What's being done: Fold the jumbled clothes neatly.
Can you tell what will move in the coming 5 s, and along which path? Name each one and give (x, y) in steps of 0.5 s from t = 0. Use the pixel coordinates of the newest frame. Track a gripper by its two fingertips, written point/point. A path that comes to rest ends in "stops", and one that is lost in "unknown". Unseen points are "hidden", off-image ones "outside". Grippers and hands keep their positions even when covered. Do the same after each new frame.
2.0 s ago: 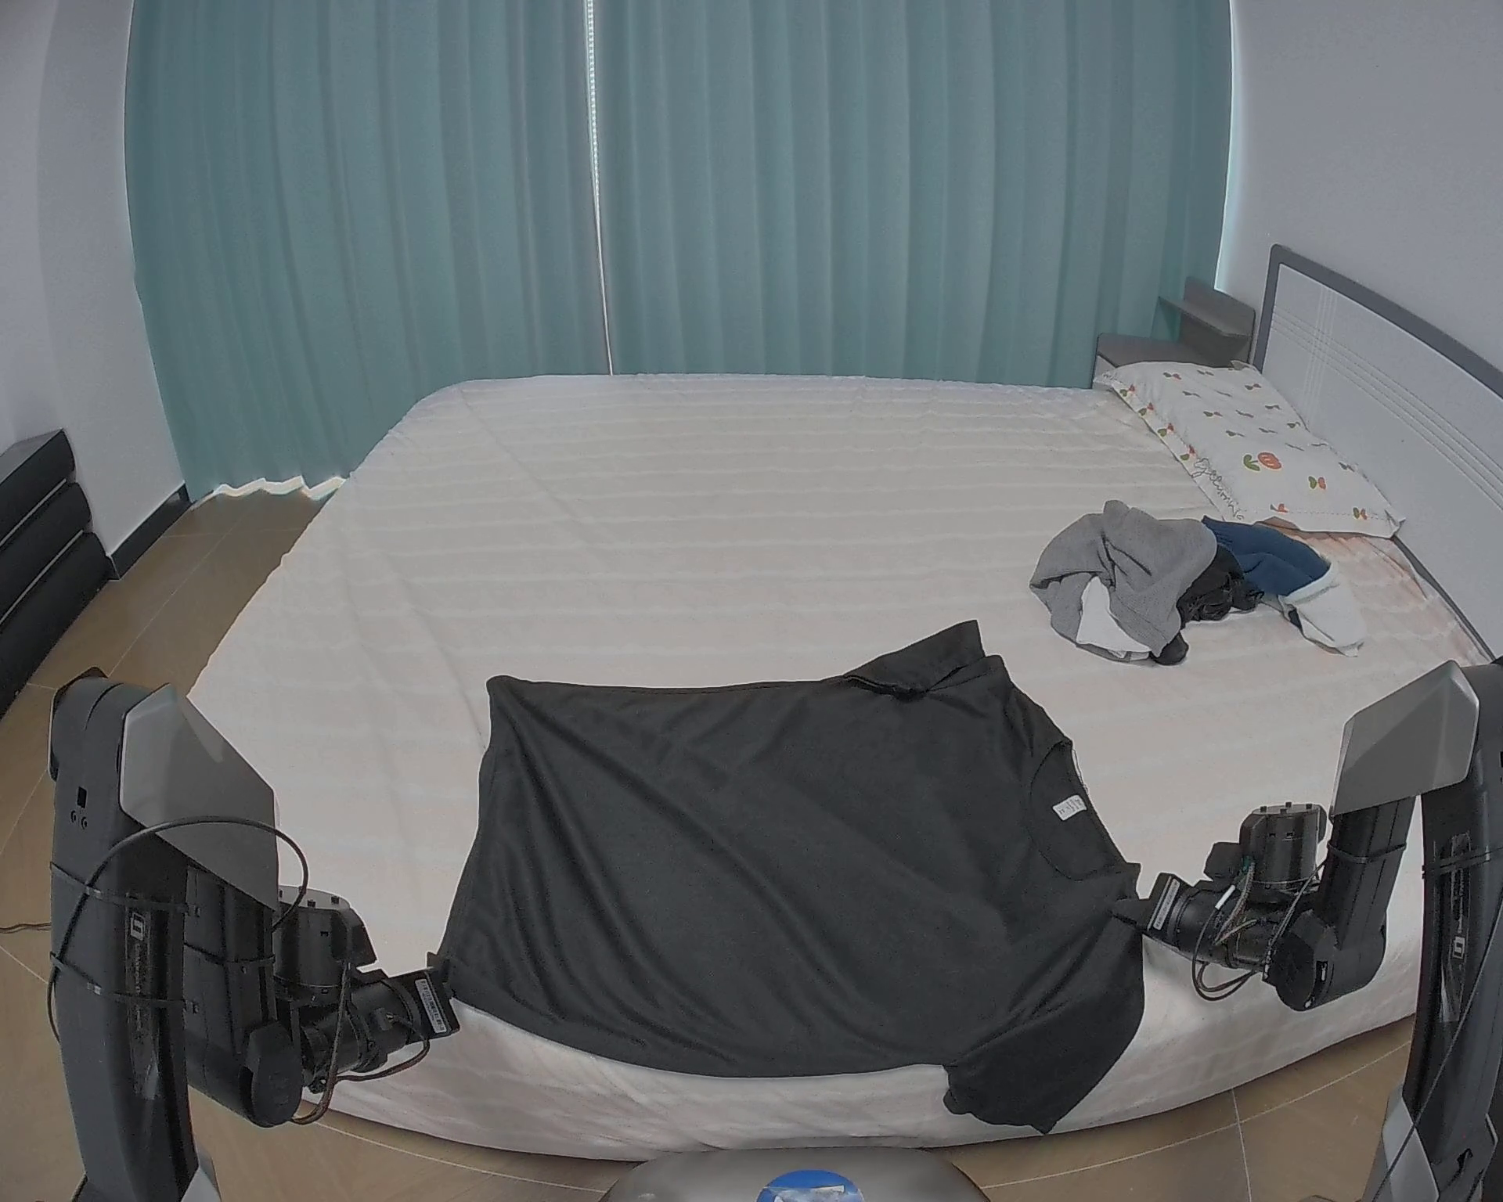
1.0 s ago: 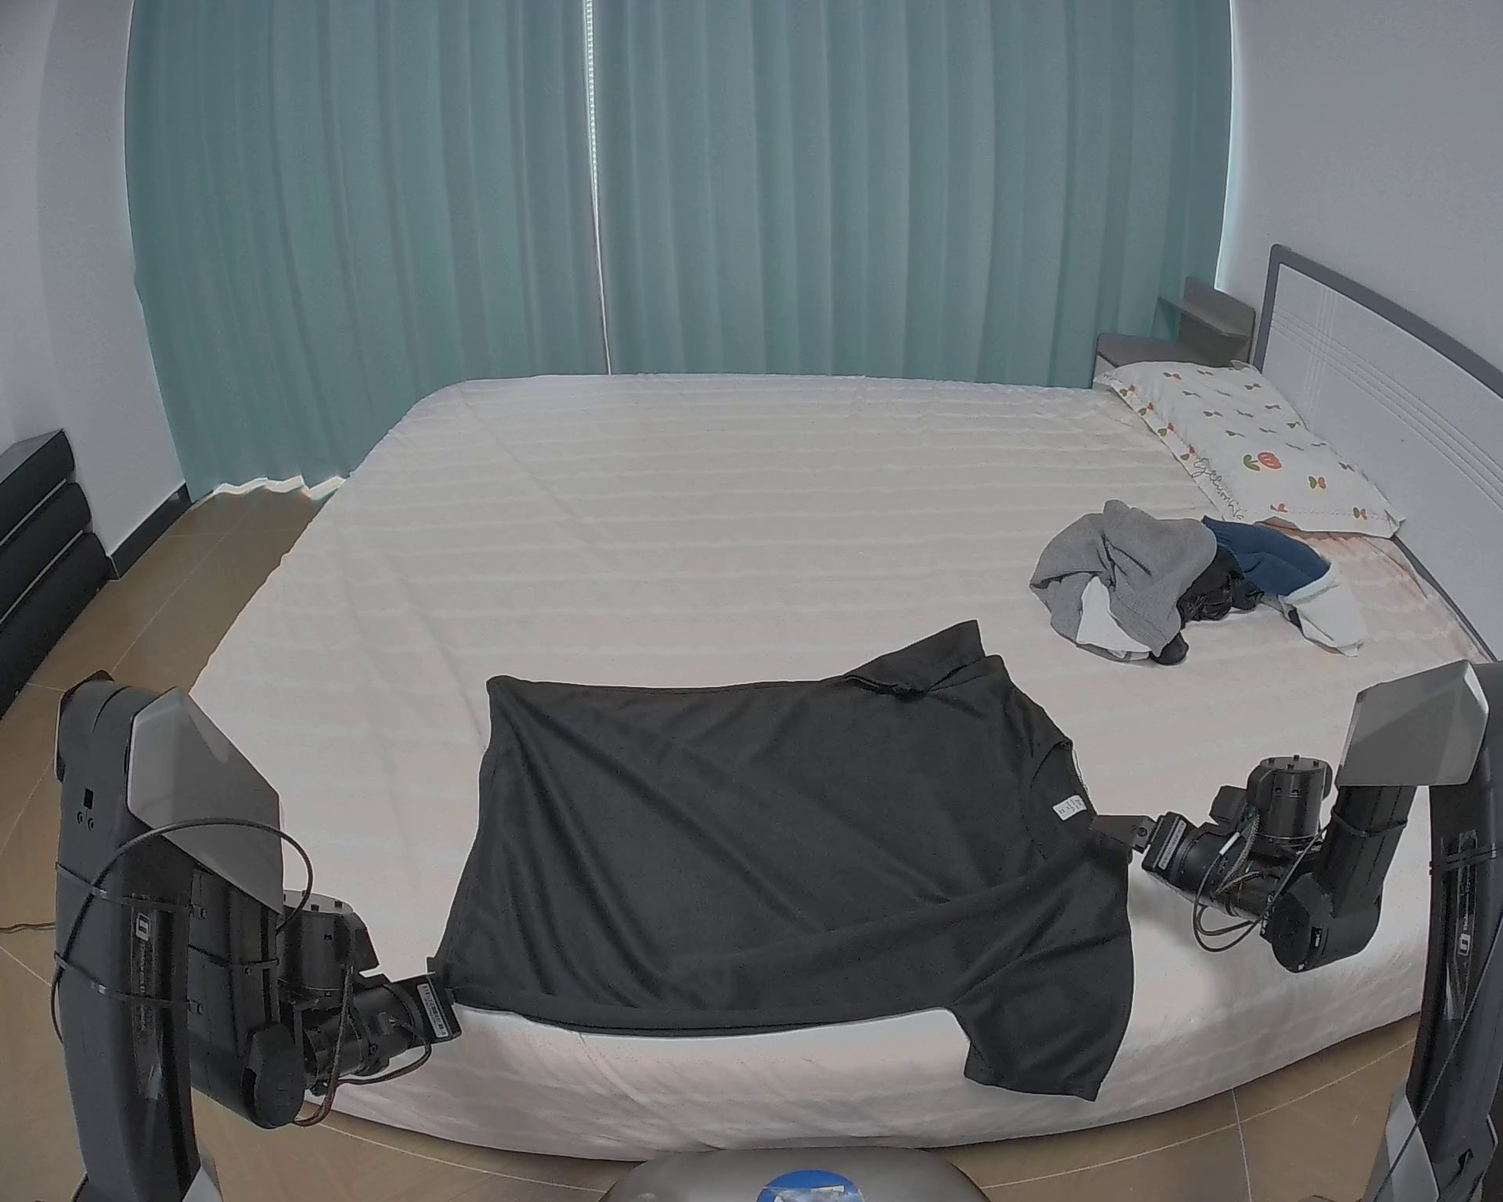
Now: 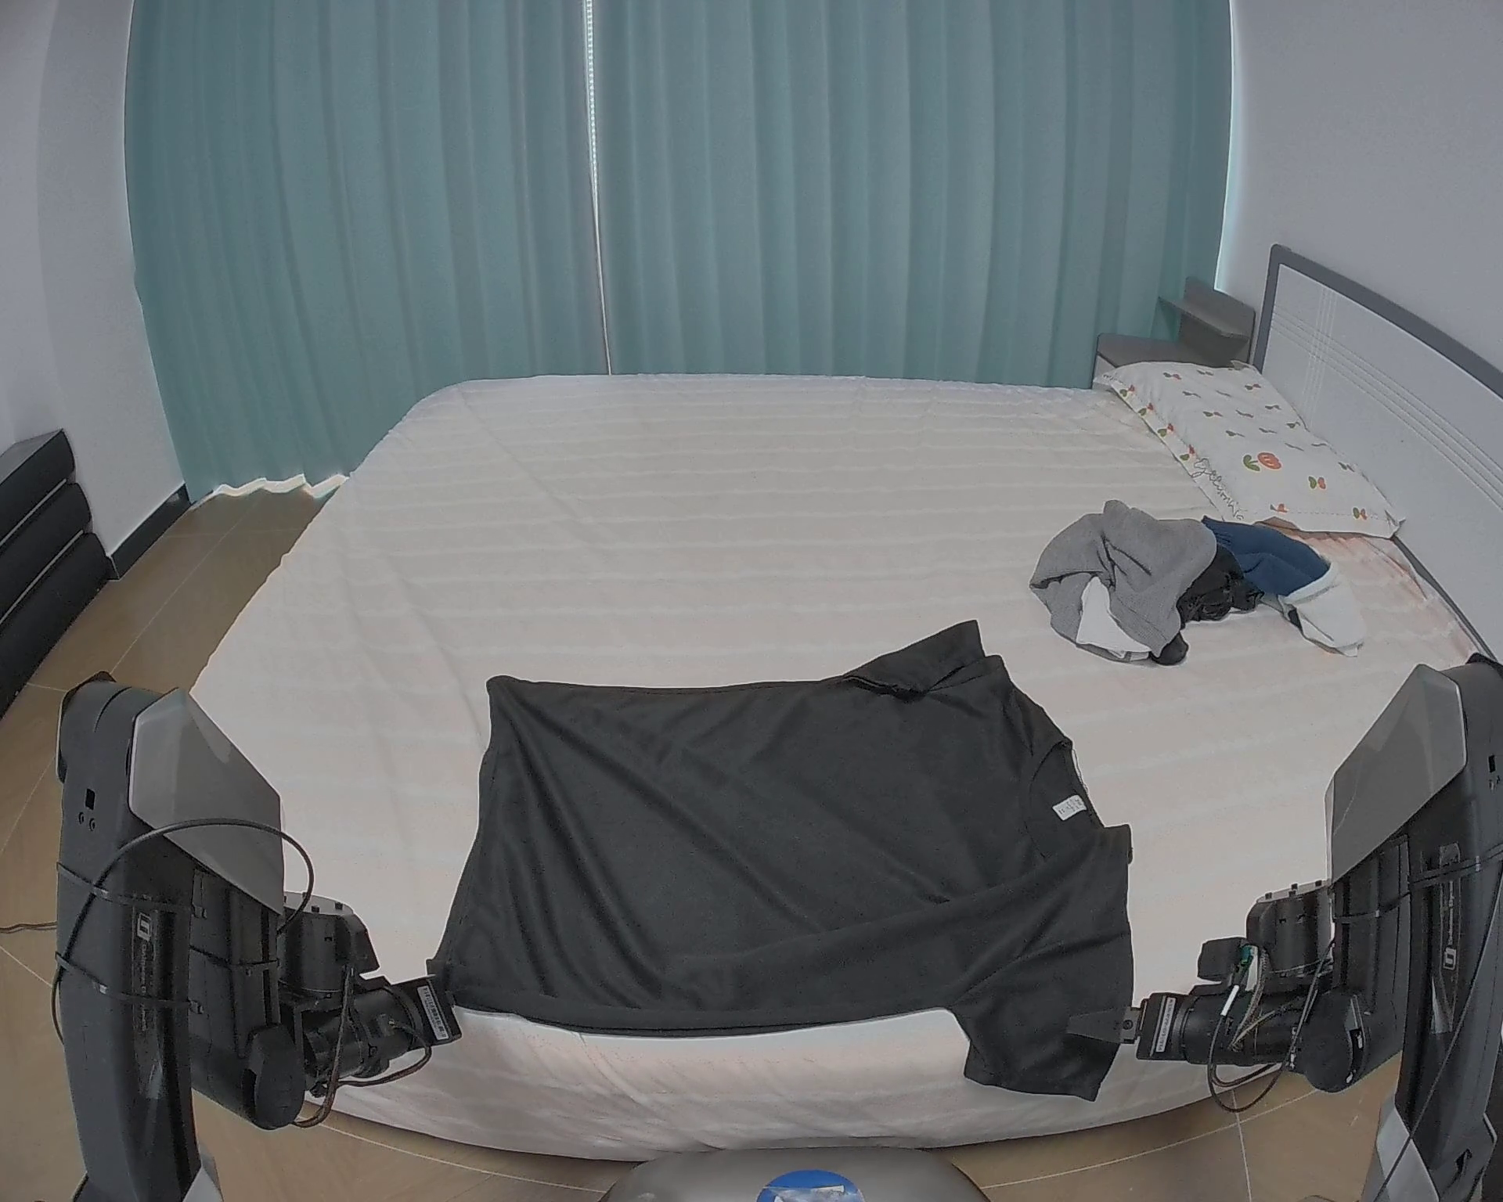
black T-shirt: (801, 857) (801, 857) (803, 859) (801, 869) (799, 877) (791, 893) (789, 921) (789, 940) (790, 923) (796, 886) (793, 882)
robot's left gripper: (443, 1001)/(449, 999) (443, 1001)/(449, 1000) (443, 1003)/(448, 1001) (433, 1018)/(438, 1017) (404, 1023)/(409, 1023) (384, 1055)/(390, 1055) (371, 1072)/(377, 1073) (358, 1105)/(364, 1107) (357, 1012)/(363, 1012) (384, 928)/(390, 927) (405, 900)/(409, 898)
robot's right gripper: (1075, 1015)/(1143, 1023) (1065, 1008)/(1131, 1014) (1122, 1025)/(1126, 1025) (1154, 1041)/(1158, 1042) (1161, 1088)/(1165, 1088) (1169, 1102)/(1174, 1102) (1187, 1124)/(1192, 1123) (1206, 1128)/(1211, 1127) (1208, 1060)/(1212, 1060) (1203, 952)/(1207, 953) (1172, 913)/(1177, 915)

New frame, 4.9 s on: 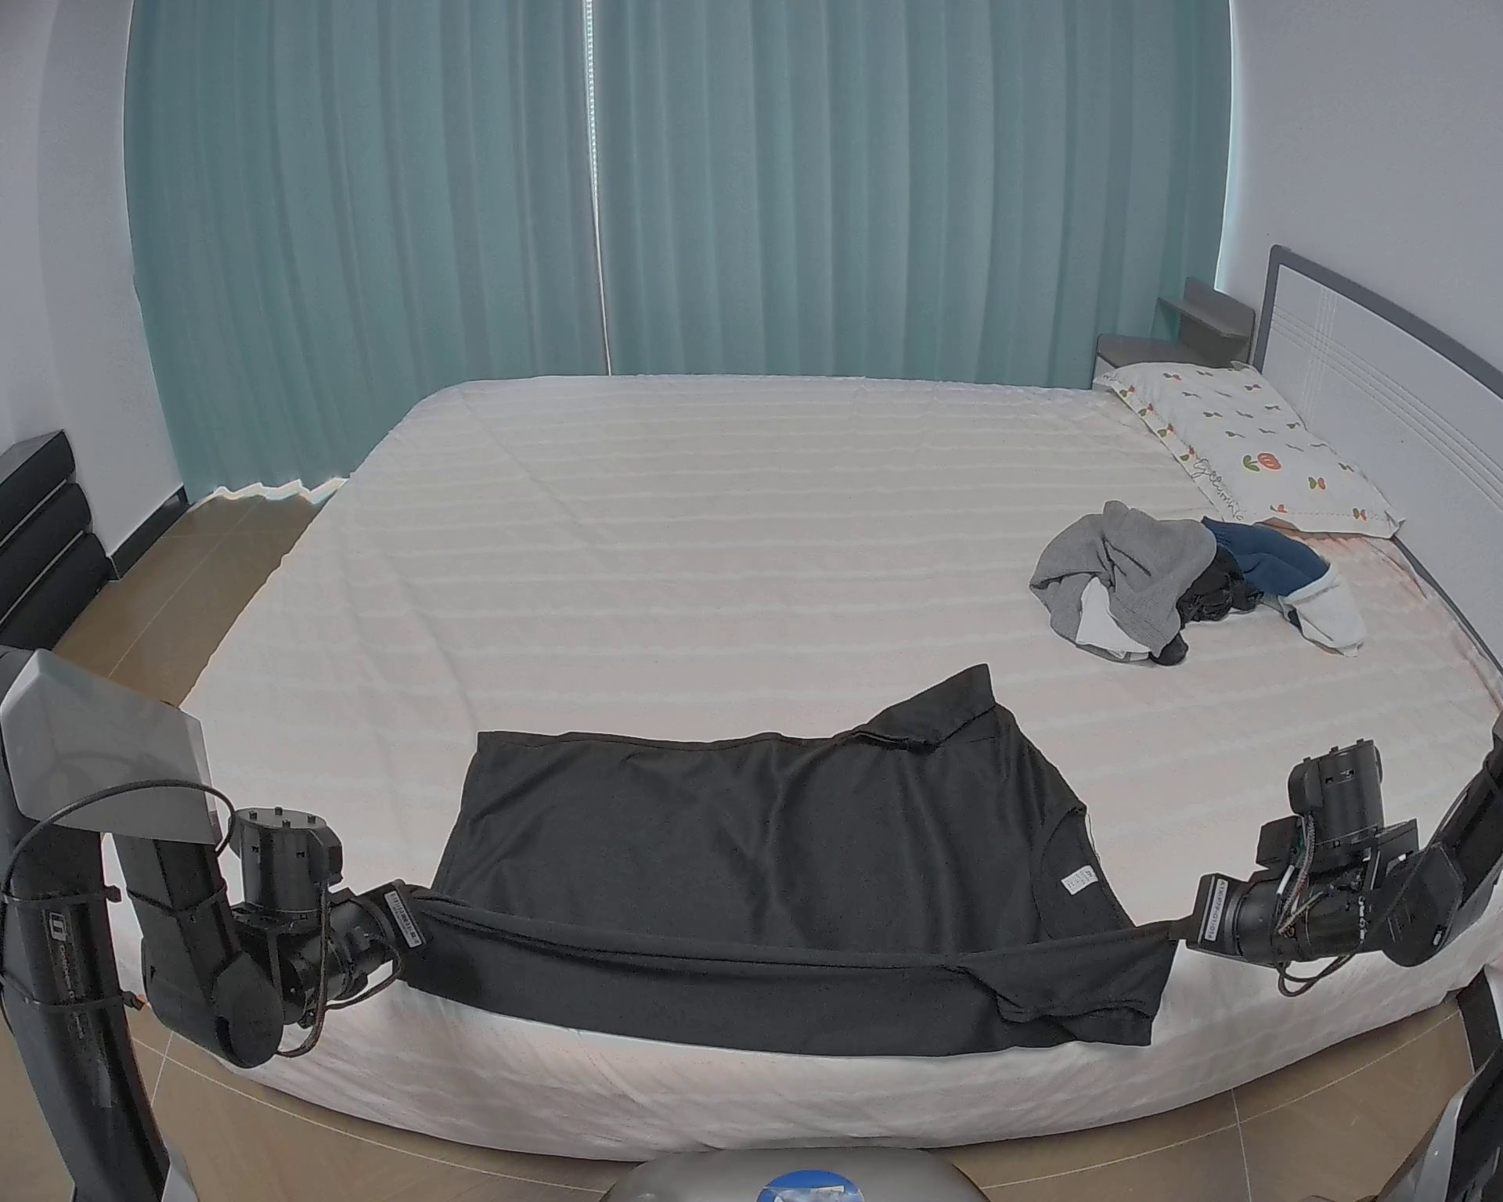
black T-shirt: (794, 883) (791, 880) (791, 883) (791, 883) (791, 883) (791, 883) (743, 883) (716, 883) (712, 881) (735, 883) (737, 893)
robot's left gripper: (400, 908)/(405, 906) (417, 888)/(421, 886) (387, 895)/(462, 848) (381, 924)/(447, 873) (386, 951)/(454, 901) (395, 965)/(464, 916) (400, 966)/(472, 920) (380, 919)/(438, 856) (368, 907)/(426, 847) stops
robot's right gripper: (1179, 919)/(1183, 920) (1146, 888)/(1151, 890) (1105, 847)/(1171, 890) (1136, 819)/(1191, 873) (1127, 791)/(1167, 857) (1124, 830)/(1162, 895) (1102, 846)/(1145, 910) (991, 906)/(1052, 963) (938, 945)/(1007, 998) (932, 917)/(997, 973) (942, 927)/(1011, 981)

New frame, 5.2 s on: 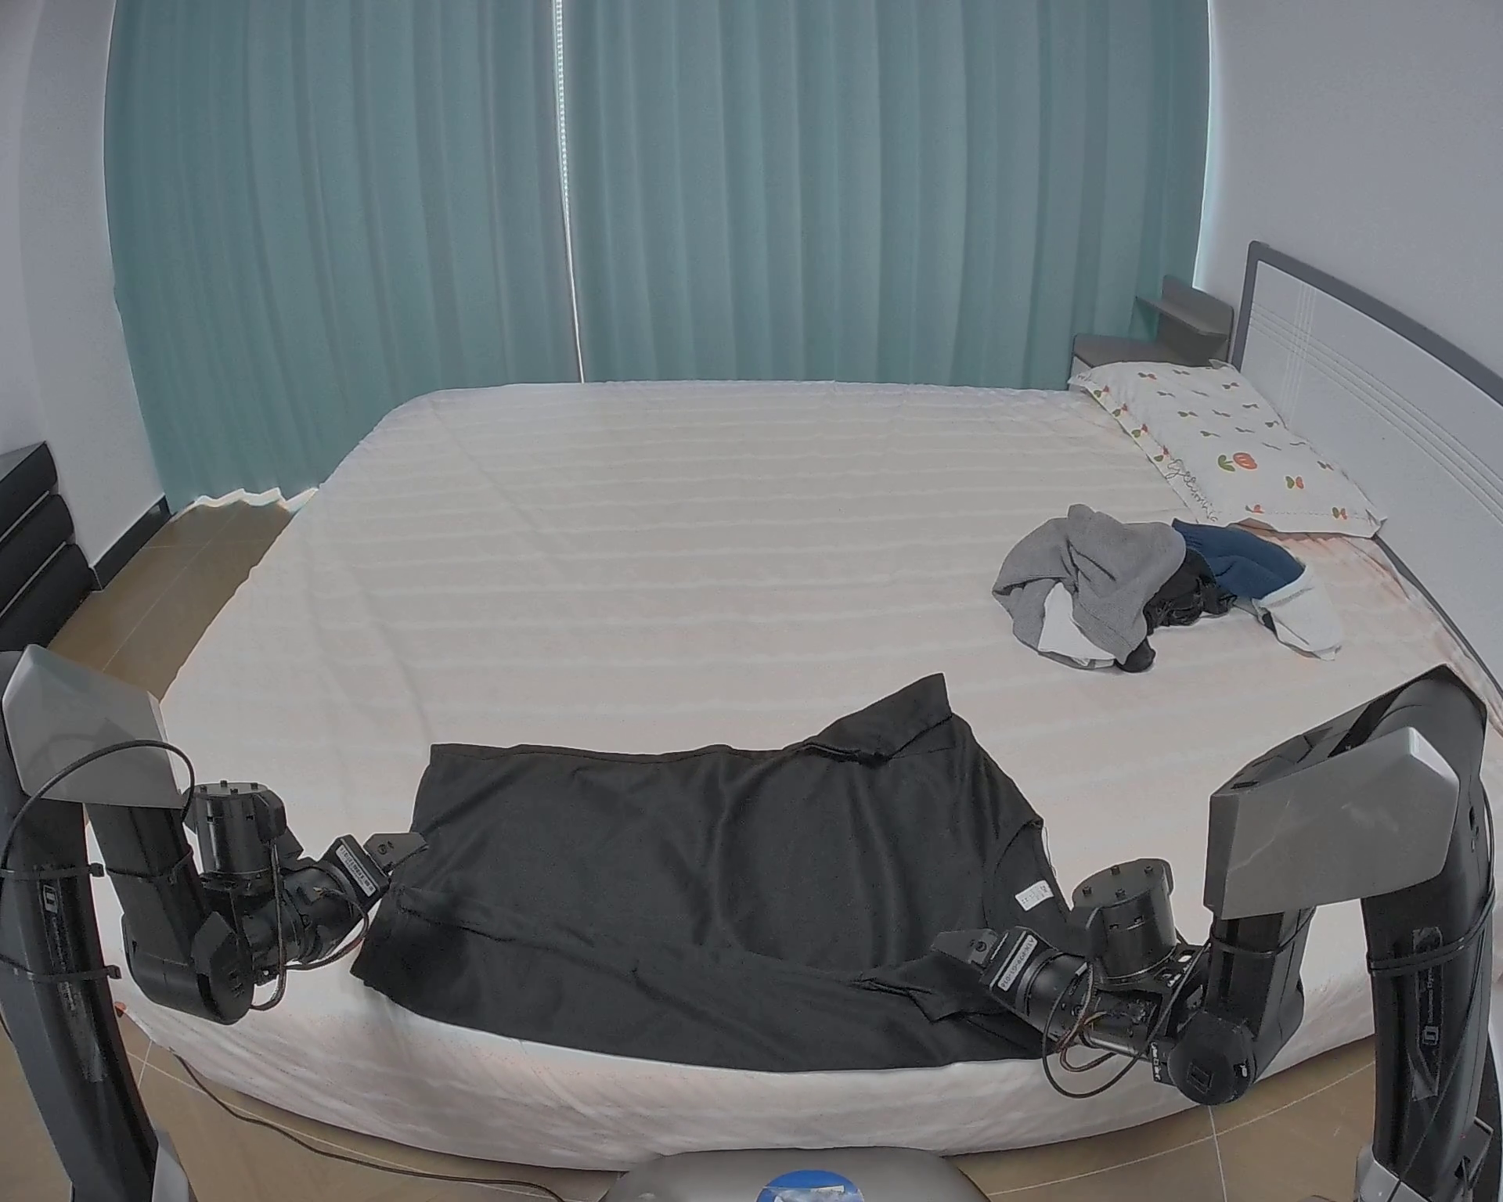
robot's right gripper: (943, 929)/(1013, 982) (948, 949)/(1022, 1000) (945, 967)/(1022, 1015) (994, 1011)/(999, 1013) (986, 990)/(1058, 1020) (1007, 934)/(1080, 967) (995, 948)/(1068, 970) (1032, 975)/(1045, 979) (1047, 974)/(1051, 975) (1055, 959)/(1058, 961) (1068, 981)/(1071, 982)

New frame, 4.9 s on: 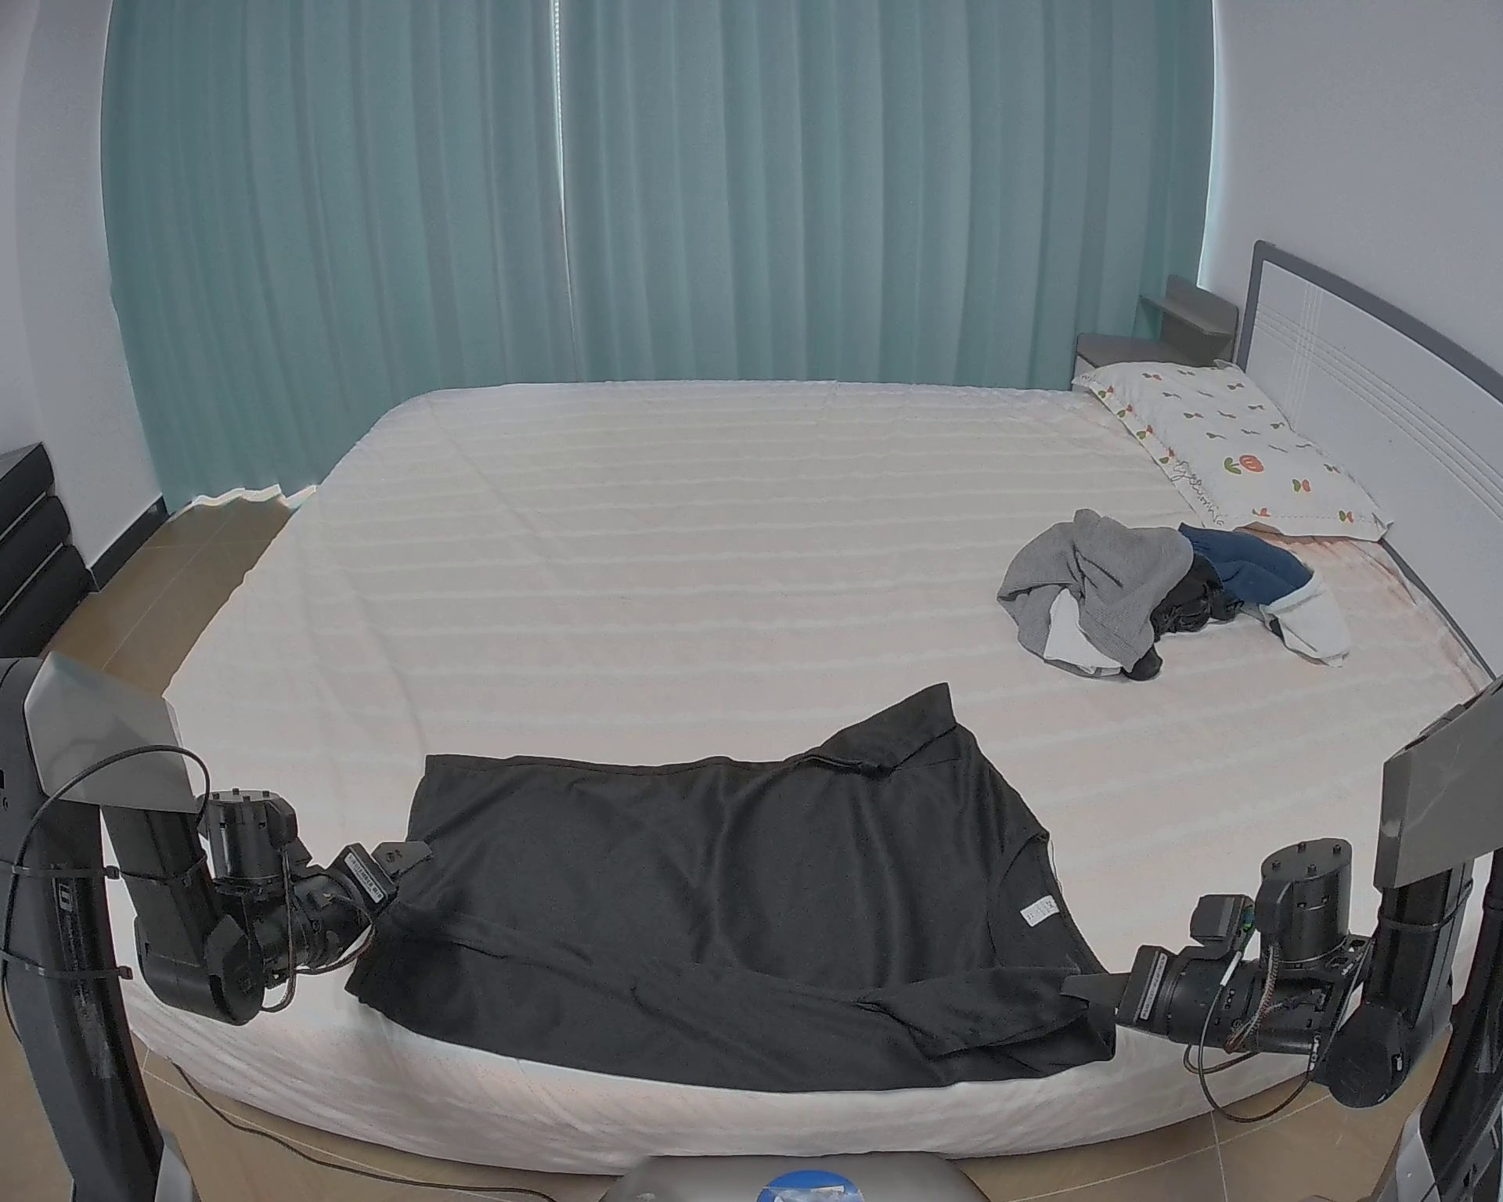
black T-shirt: (742, 911) (742, 913) (742, 913) (742, 913) (742, 913) (742, 913) (742, 913) (742, 911) (742, 911) (751, 912) (794, 915)
robot's right gripper: (1070, 973)/(1073, 974) (1071, 1031)/(1075, 1031) (1044, 1020)/(1110, 1023) (1034, 936)/(1099, 968) (1009, 938)/(1075, 969) (1002, 947)/(1071, 971) (1054, 958)/(1057, 960) (1068, 952)/(1072, 953) (1046, 899)/(1097, 952) (1058, 876)/(1103, 936) (1057, 876)/(1102, 936)

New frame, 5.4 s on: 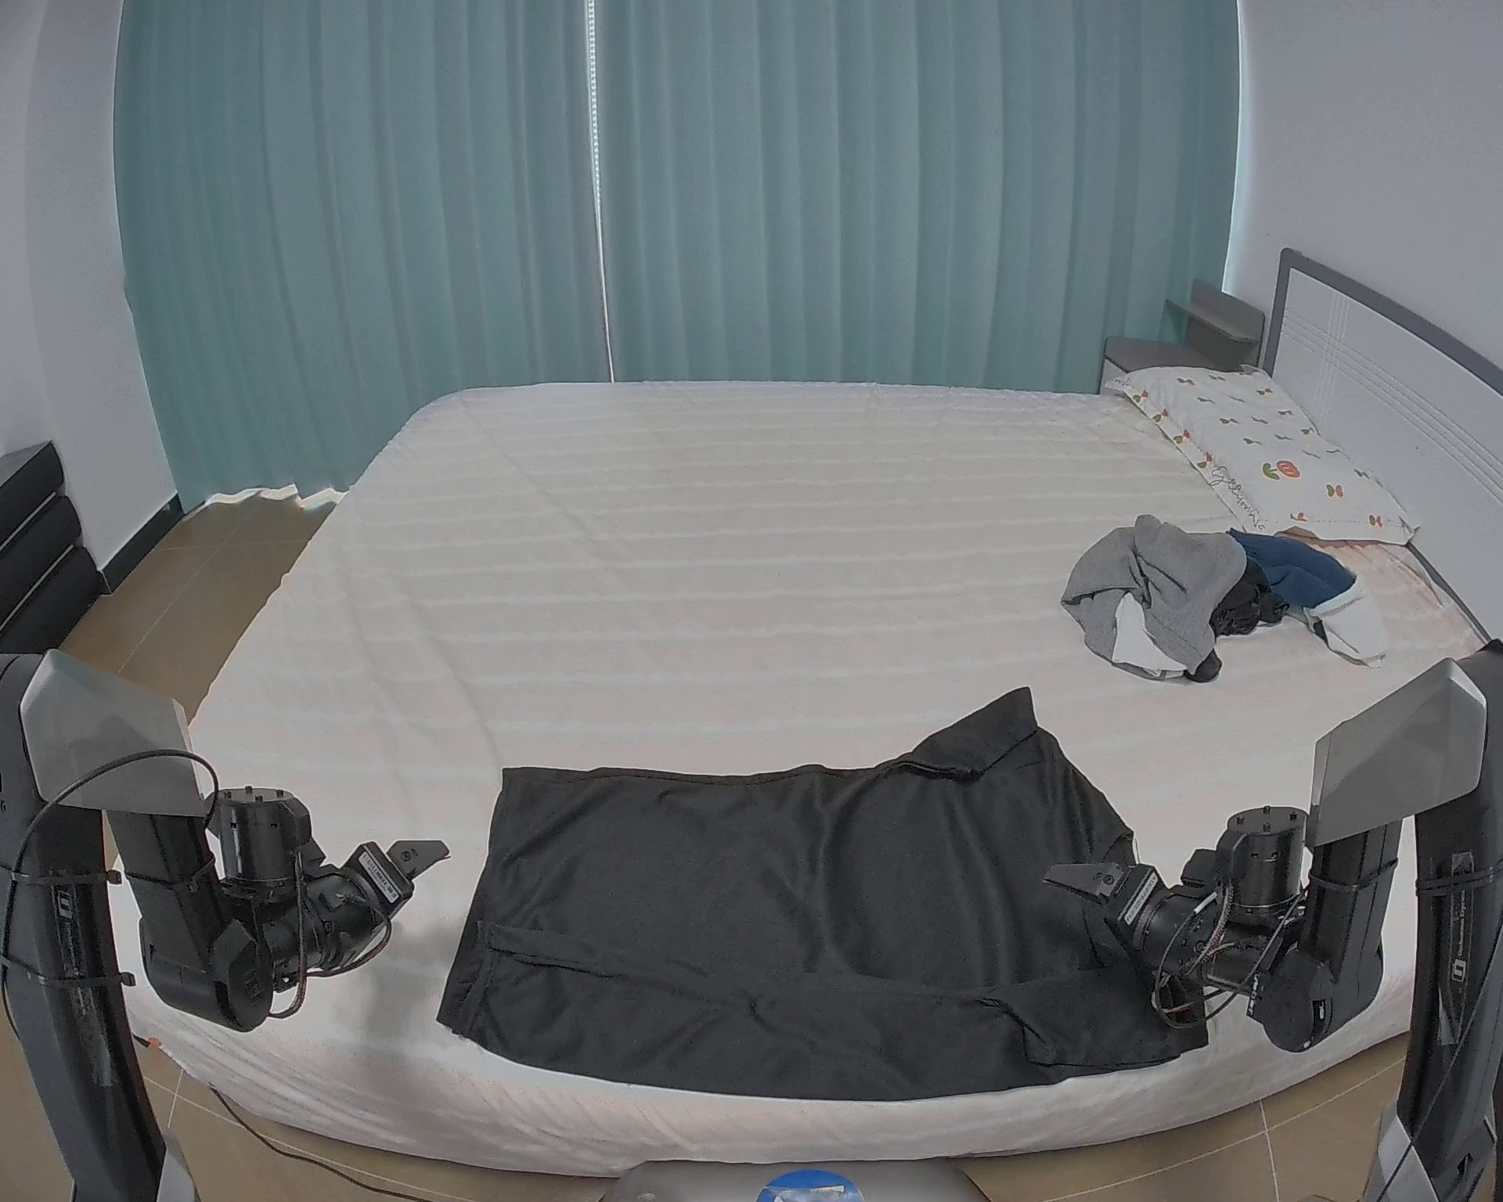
black T-shirt: (829, 918) (812, 926) (795, 935) (791, 937) stops
robot's left gripper: (387, 912)/(444, 852) (427, 901)/(483, 833) (431, 852)/(491, 787) (444, 750)/(512, 700) (454, 765)/(525, 728) (453, 791)/(524, 755) (446, 795)/(517, 758) (475, 779)/(479, 777) (447, 750)/(451, 747) stops
robot's right gripper: (1056, 864)/(1100, 925) (1054, 864)/(1097, 925) (1051, 867)/(1094, 928) (1045, 877)/(1090, 937) (1042, 885)/(1089, 945) (1042, 887)/(1089, 947) (1042, 888)/(1089, 948) (1042, 893)/(1090, 952) (1047, 837)/(1095, 895) (997, 752)/(1066, 791) (989, 724)/(1058, 755)

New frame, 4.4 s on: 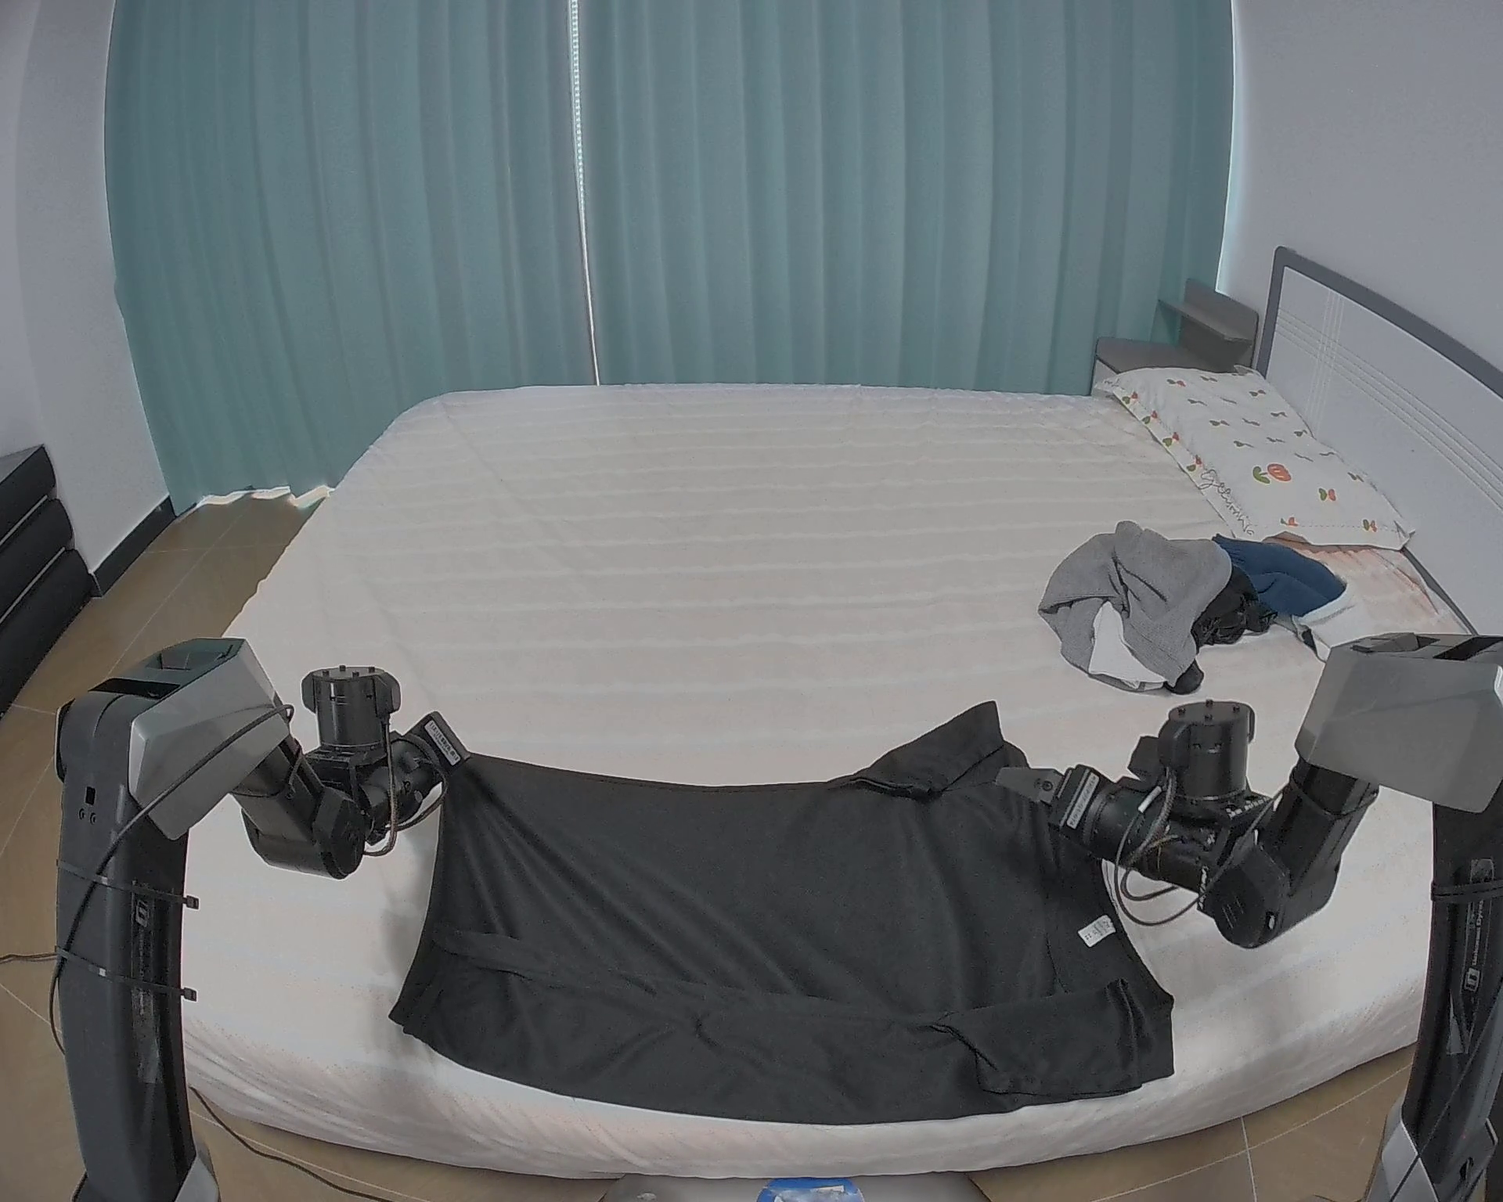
black T-shirt: (782, 930) (782, 930) (781, 932) (780, 934) (776, 932) (772, 930) (767, 921) (763, 896) stops
robot's left gripper: (443, 749)/(447, 746) (442, 754)/(446, 750) (434, 755)/(438, 751) (424, 775)/(428, 771) (413, 755)/(417, 751) (413, 752)/(417, 748) (413, 748)/(418, 744) (402, 726)/(407, 723) stops
robot's right gripper: (1006, 765)/(1072, 807) (987, 728)/(1057, 759) (989, 716)/(1055, 747) (971, 714)/(1035, 745) (959, 723)/(1025, 753) (983, 741)/(1017, 757) (1015, 729)/(1019, 731) (1034, 682)/(1037, 684) (1038, 664)/(1042, 666) (1049, 666)/(1052, 668) (1054, 675)/(1057, 677)

